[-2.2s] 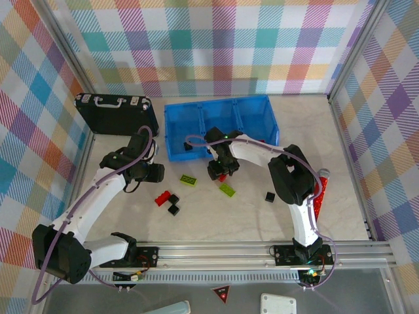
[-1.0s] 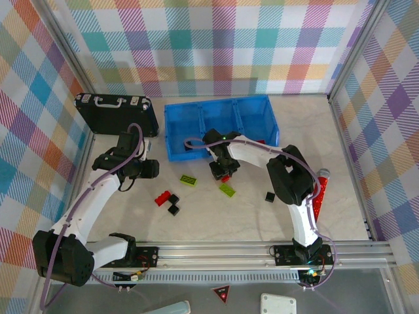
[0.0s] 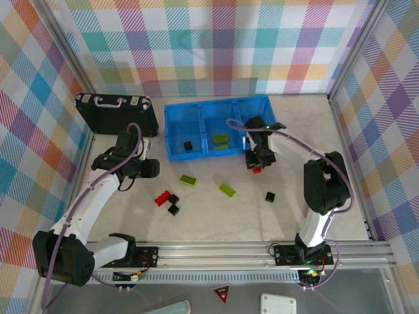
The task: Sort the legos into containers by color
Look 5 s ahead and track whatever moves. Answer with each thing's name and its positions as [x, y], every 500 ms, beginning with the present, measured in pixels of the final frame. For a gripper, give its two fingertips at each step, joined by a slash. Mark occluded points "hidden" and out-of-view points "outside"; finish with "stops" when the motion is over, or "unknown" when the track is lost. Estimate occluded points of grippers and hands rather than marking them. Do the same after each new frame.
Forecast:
red lego brick: [256, 167] [263, 155] [255, 137] [250, 133] stops
robot's left gripper: [142, 168]/[155, 168] [142, 168]/[155, 168] [142, 168]/[154, 168] [141, 167]/[154, 167] [141, 167]/[154, 167] [142, 167]/[155, 167] [148, 171]/[160, 171] [164, 172]/[176, 173] [176, 171]/[191, 175] [177, 173]/[198, 180] [180, 174]/[198, 181]
robot's right gripper: [252, 167]/[260, 165] [261, 152]/[270, 151] [252, 135]/[259, 135] [247, 132]/[254, 132] [245, 135]/[253, 135] [246, 131]/[254, 131] [251, 136]/[260, 137] [254, 153]/[264, 154] [261, 167]/[271, 168] [264, 171]/[274, 171] [264, 172]/[274, 172]

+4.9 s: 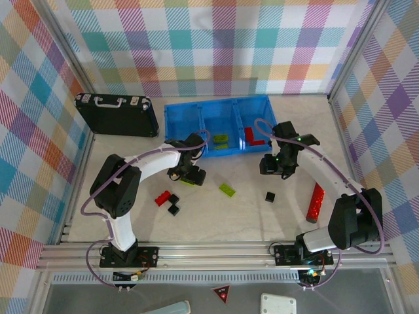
lime green lego brick: [189, 180] [189, 180] [189, 180] [197, 166] hidden [221, 131] hidden hidden hidden hidden hidden
robot's left gripper: [179, 174]/[198, 181] [182, 175]/[197, 181] [183, 176]/[196, 181] [193, 162]/[206, 167] [204, 145]/[218, 149] [209, 130]/[224, 131] [211, 126]/[225, 124] [214, 127]/[227, 126] [213, 129]/[228, 127] [213, 130]/[229, 129] [215, 131]/[231, 131]

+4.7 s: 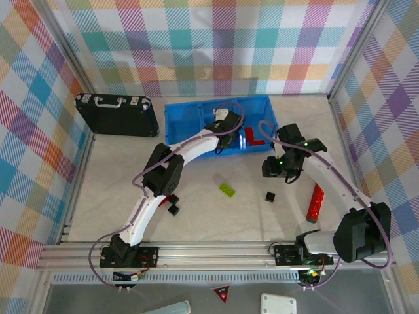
black lego brick: [270, 197] [270, 197] [270, 197] [270, 197] [265, 192] [256, 185] [239, 173] hidden hidden [178, 146] [178, 146]
robot's left gripper: [214, 132]/[229, 131] [216, 132]/[232, 133] [214, 139]/[230, 141] [202, 147]/[219, 151] [191, 146]/[208, 149] [168, 150]/[186, 152] [138, 156]/[157, 154] [131, 167]/[149, 164] [128, 163]/[147, 160] stops
robot's right gripper: [266, 173]/[276, 173] [269, 182]/[279, 184] [270, 190]/[281, 195] [265, 195]/[277, 199] [265, 198]/[276, 201] [258, 189]/[266, 190] [227, 169]/[235, 169] [198, 153]/[205, 152] [181, 147]/[188, 146] [176, 147]/[182, 146] [175, 148]/[184, 146]

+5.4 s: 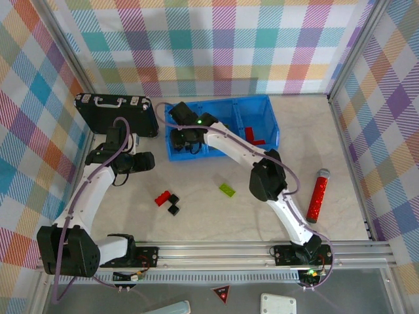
robot's left gripper: [132, 165]/[149, 162] [145, 170]/[161, 168] [171, 169]/[188, 170] [202, 174]/[219, 180] [219, 182]/[235, 192] [220, 185]/[235, 197] [220, 185]/[234, 196] [221, 186]/[234, 196] [221, 186]/[233, 195] [223, 170]/[235, 176] [222, 144]/[236, 146]
robot's right gripper: [175, 141]/[184, 139] [196, 153]/[205, 150] [225, 164]/[234, 162] [264, 171]/[274, 172] [277, 176]/[288, 178] stops

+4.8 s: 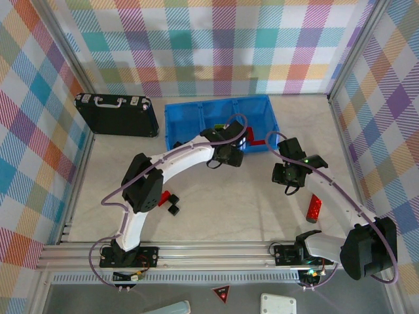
robot's left gripper: [222, 156]/[235, 159] [220, 130]/[233, 130] [216, 119]/[228, 118] [214, 118]/[228, 116] [215, 117]/[229, 115] [216, 112]/[231, 111] [211, 129]/[225, 130] [191, 155]/[207, 156] [162, 180]/[180, 179] [150, 191]/[170, 183] [153, 200]/[171, 189]
robot's right gripper: [278, 177]/[288, 179] [277, 177]/[287, 179] [276, 178]/[286, 180] [276, 178]/[286, 180] [276, 178]/[286, 180] [273, 179]/[283, 181] [269, 179]/[279, 180] [263, 180]/[273, 181] stops

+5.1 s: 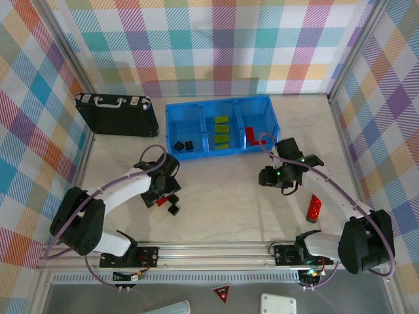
red lego brick: [162, 198] [166, 191] [170, 184] [185, 160] [205, 146] [219, 145] [224, 152] [226, 155] [230, 154] hidden [261, 133]
robot's left gripper: [153, 201]/[172, 190] [157, 201]/[171, 193] [165, 186]/[177, 177] [180, 164]/[188, 153] [203, 142]/[207, 132] [217, 147]/[221, 141] [222, 157]/[226, 153] [221, 158]/[226, 154] [187, 151]/[203, 149] [156, 154]/[174, 158] [148, 155]/[166, 160]
robot's right gripper: [262, 181]/[271, 182] [262, 181]/[271, 182] [259, 179]/[268, 180] [246, 171]/[252, 172] [233, 163]/[238, 159] [222, 159]/[228, 147] [218, 160]/[222, 149] [220, 158]/[223, 152] [228, 158]/[232, 154] [241, 149]/[246, 147] [256, 134]/[262, 133]

